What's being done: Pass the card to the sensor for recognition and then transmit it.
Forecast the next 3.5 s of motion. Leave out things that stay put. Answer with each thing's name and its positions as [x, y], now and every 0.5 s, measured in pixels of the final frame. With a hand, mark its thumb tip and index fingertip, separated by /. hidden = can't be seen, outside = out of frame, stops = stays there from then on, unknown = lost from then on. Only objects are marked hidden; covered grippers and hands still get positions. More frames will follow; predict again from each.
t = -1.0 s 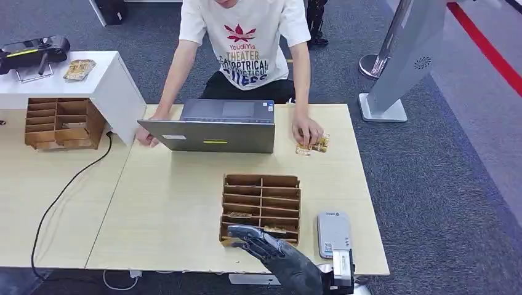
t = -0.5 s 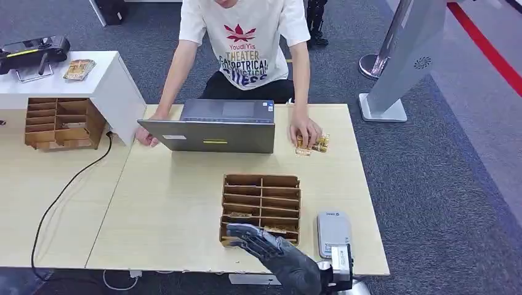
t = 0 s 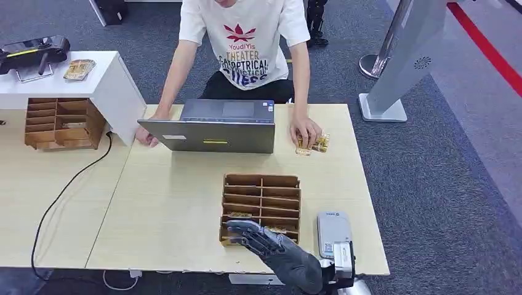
black robot hand: [247, 228]/[227, 223] [250, 223]/[230, 218] [256, 221]/[236, 215] [257, 223]/[238, 218] [260, 227]/[240, 224] [262, 235]/[241, 234] [259, 272]/[239, 273] [267, 287]/[247, 288]
human hand on the right: [296, 145]/[304, 147] [290, 139]/[295, 138] [251, 93]/[257, 100] [244, 97]/[249, 102] stops

